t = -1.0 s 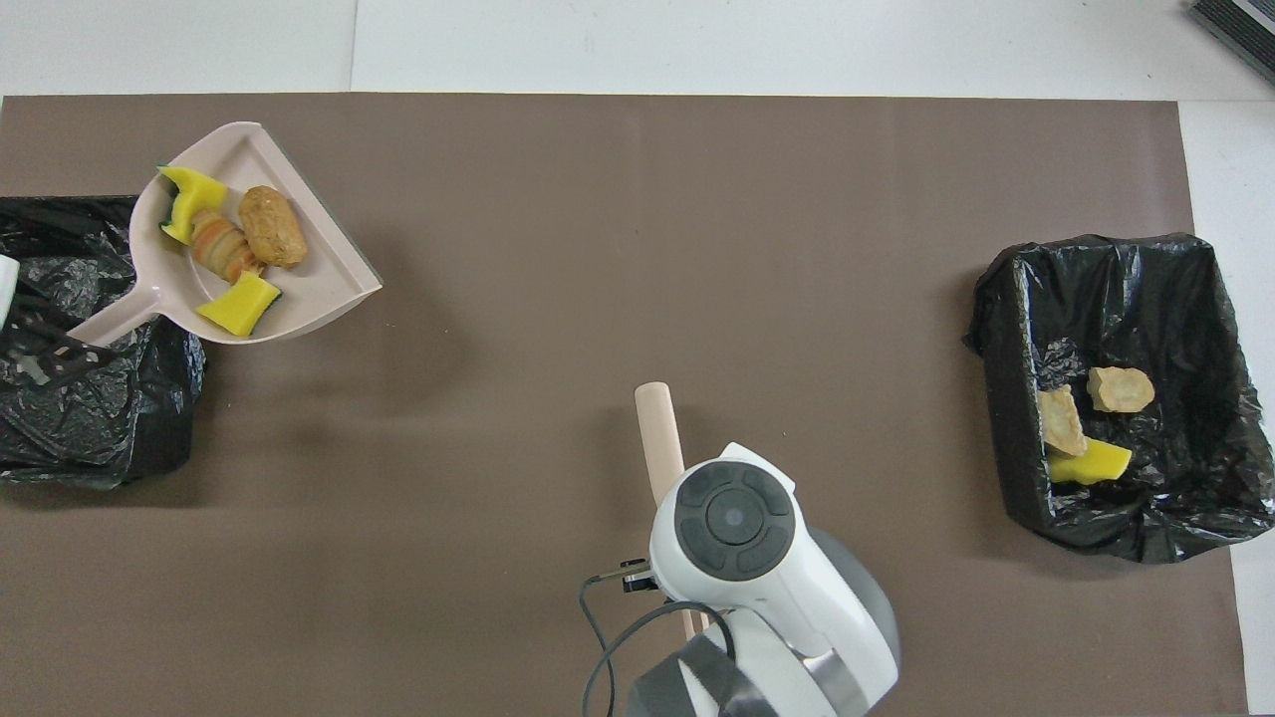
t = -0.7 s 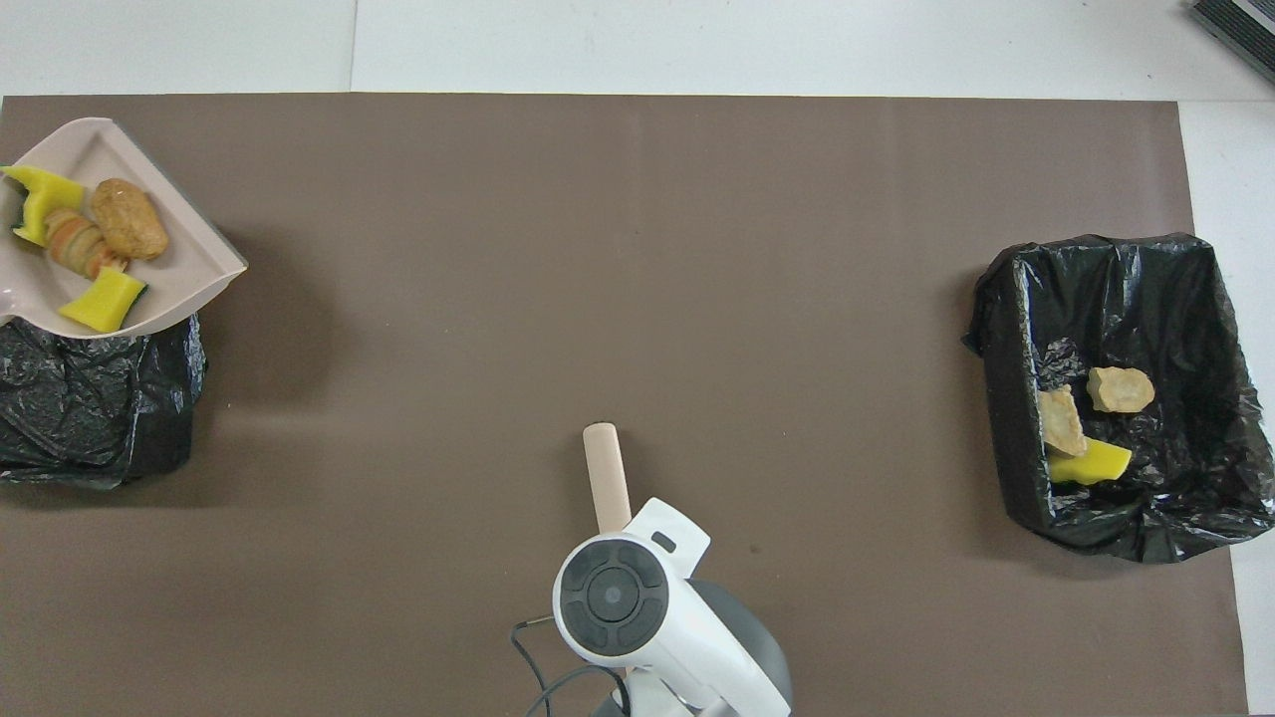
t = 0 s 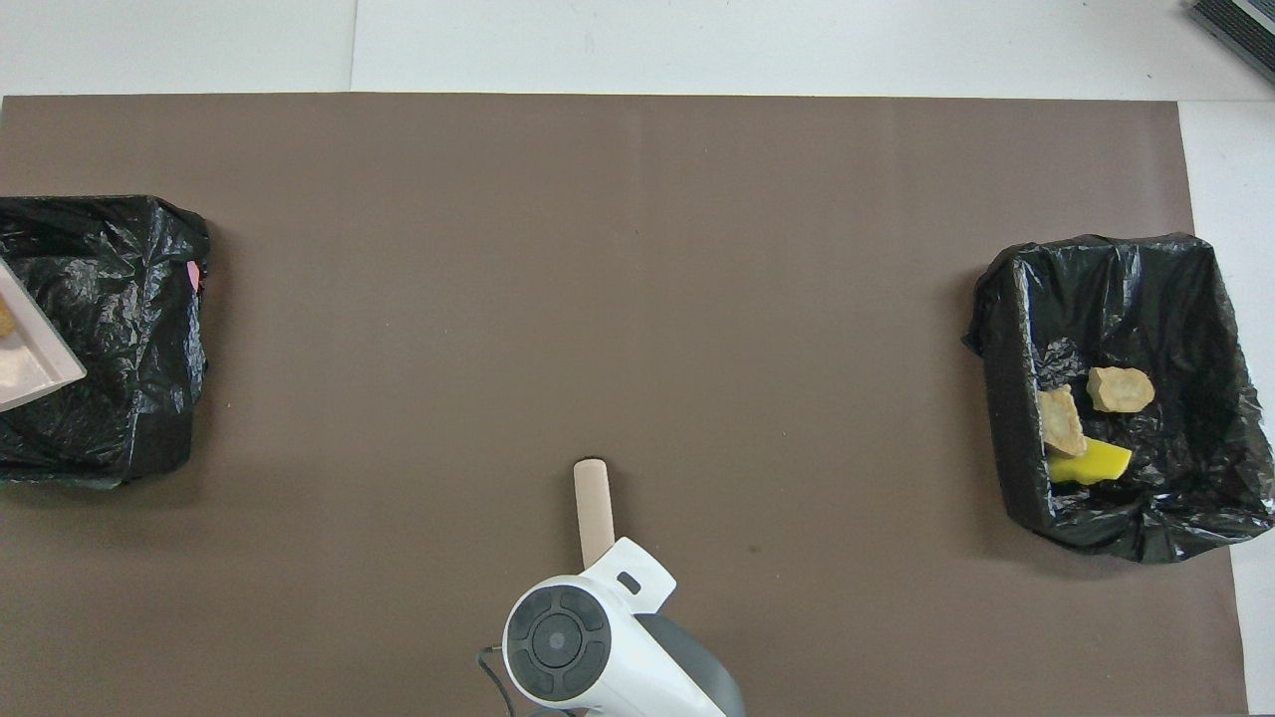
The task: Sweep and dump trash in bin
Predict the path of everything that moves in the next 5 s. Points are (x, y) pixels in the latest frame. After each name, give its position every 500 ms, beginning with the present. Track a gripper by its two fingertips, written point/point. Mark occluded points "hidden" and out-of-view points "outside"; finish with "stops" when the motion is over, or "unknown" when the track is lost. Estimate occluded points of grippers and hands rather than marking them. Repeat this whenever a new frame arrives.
beige dustpan: (0, 339) (0, 343) hidden hidden hidden hidden (0, 259) (107, 228) (313, 204) (467, 208) (544, 248)
brown nugget: (0, 313) (87, 309) (113, 293) (114, 293) (114, 293) (114, 293) (114, 293) (114, 293) hidden hidden hidden
tan pastry piece: hidden (16, 325) (103, 350) (102, 352) (102, 353) (102, 353) (102, 353) (102, 353) hidden hidden hidden
yellow-green sponge scrap: hidden (0, 265) (26, 297) (26, 297) (26, 297) (26, 297) hidden hidden hidden hidden hidden
yellow-green sponge scrap: hidden hidden hidden hidden (0, 345) (14, 311) hidden (60, 307) hidden hidden hidden
robot's left gripper: outside outside outside outside outside outside outside outside (286, 352)/(252, 342) (513, 346)/(484, 342) (609, 373)/(583, 370)
robot's right gripper: (633, 632)/(579, 637) (700, 573)/(612, 584) (846, 448)/(752, 478) (1017, 376)/(925, 404) (1149, 332)/(1047, 345) (1202, 333)/(1093, 334) stops

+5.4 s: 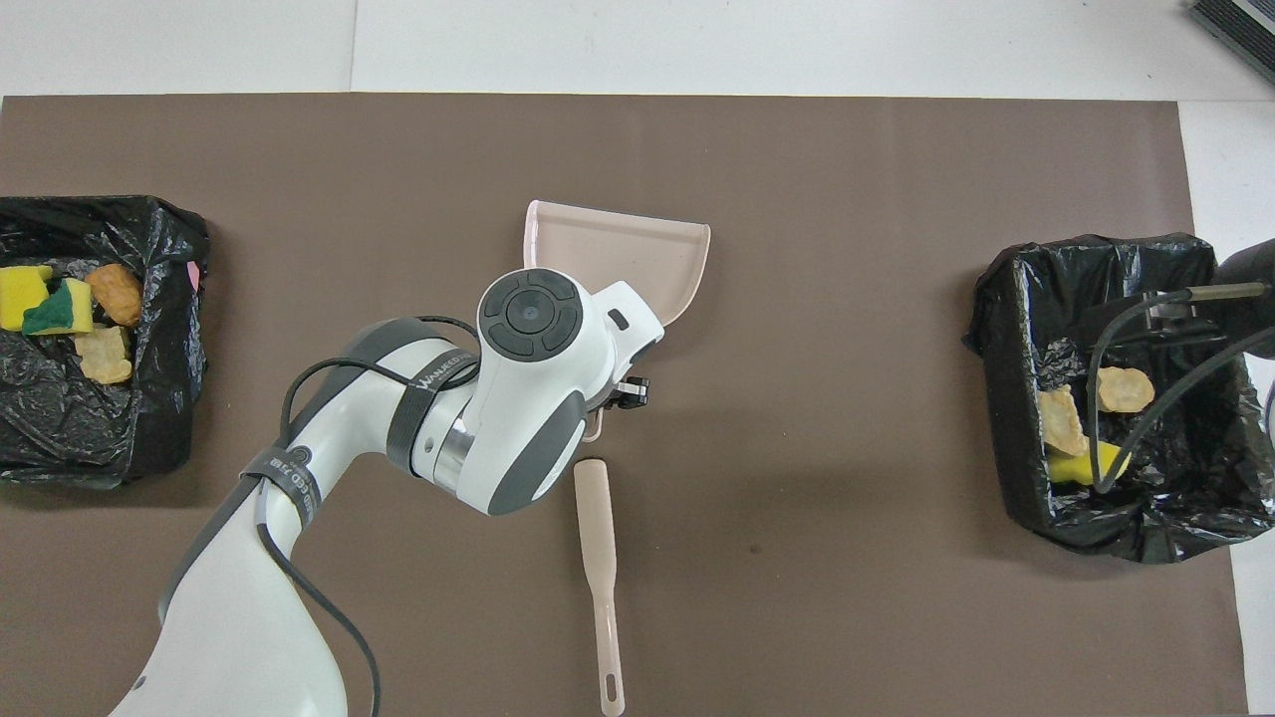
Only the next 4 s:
robot's left gripper: (610, 398)/(585, 395) (621, 396)/(563, 392) (515, 335)/(440, 341) (352, 324)/(275, 321) (209, 333)/(124, 322) (95, 399)/outside (92, 413)/outside stops

